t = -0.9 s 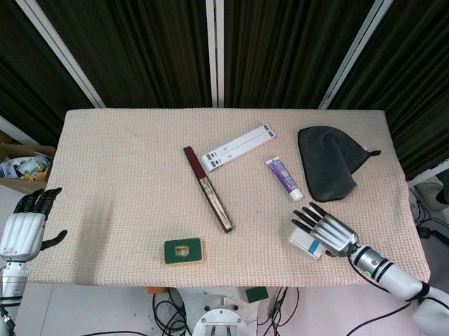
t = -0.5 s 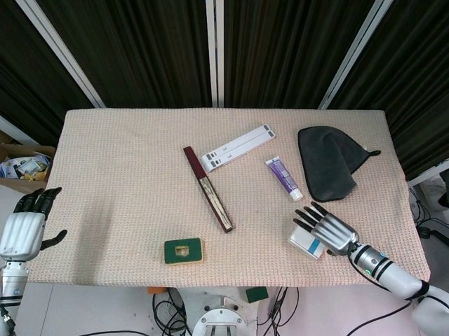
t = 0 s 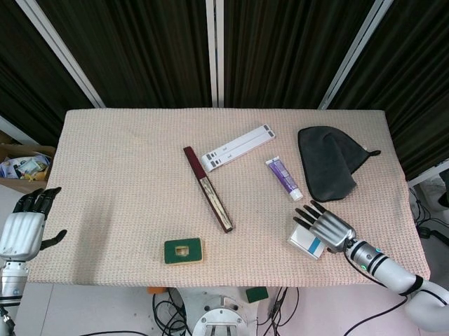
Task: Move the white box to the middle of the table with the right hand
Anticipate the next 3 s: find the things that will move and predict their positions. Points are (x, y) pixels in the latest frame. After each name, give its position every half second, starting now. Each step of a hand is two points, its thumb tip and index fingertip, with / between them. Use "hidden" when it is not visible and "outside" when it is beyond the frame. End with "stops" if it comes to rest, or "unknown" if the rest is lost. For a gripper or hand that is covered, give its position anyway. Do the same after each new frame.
white box with blue stripe: (311, 237) (307, 234) (272, 209) (241, 192) (239, 186) stops
left robot hand: (66, 231)/(60, 188) (65, 230)/(60, 188) (65, 231)/(60, 188) (60, 228)/(53, 186) stops
right robot hand: (327, 250)/(294, 218) (320, 247)/(293, 219) (284, 221)/(257, 193) (253, 204)/(227, 180) (249, 201)/(219, 174) (269, 200)/(241, 166) (349, 220)/(341, 177)

